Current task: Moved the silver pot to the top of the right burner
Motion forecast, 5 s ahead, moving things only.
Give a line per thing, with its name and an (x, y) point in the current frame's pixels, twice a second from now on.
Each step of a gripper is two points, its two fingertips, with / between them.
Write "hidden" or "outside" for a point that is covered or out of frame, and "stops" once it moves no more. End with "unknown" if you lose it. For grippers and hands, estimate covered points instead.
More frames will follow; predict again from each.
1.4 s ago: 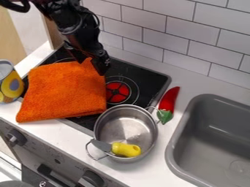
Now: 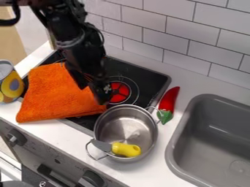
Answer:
silver pot: (126, 133) (126, 133) (126, 133) (127, 134) (128, 135) (131, 135) (131, 115) (129, 88) (125, 67) (127, 59) (131, 60)
yellow-handled toy knife: (117, 148) (117, 148) (117, 148) (118, 149) (121, 150) (124, 151) (130, 130) (135, 98) (135, 71) (139, 60) (142, 60)
black robot gripper: (82, 89)/(102, 104) (88, 99)/(108, 116) (95, 110)/(116, 128) (99, 117)/(121, 137) (102, 122)/(120, 138) (104, 123)/(112, 128) (101, 111)/(108, 112) (99, 94)/(106, 94) (104, 82)/(108, 79) (110, 77)/(114, 73) (113, 77)/(118, 74)

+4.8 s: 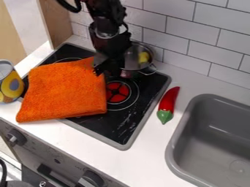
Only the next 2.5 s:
black robot gripper: (114, 77)/(118, 73) (112, 77)/(119, 72) (105, 75)/(123, 65) (95, 78)/(122, 64) (82, 92)/(114, 86) (76, 98)/(108, 99)

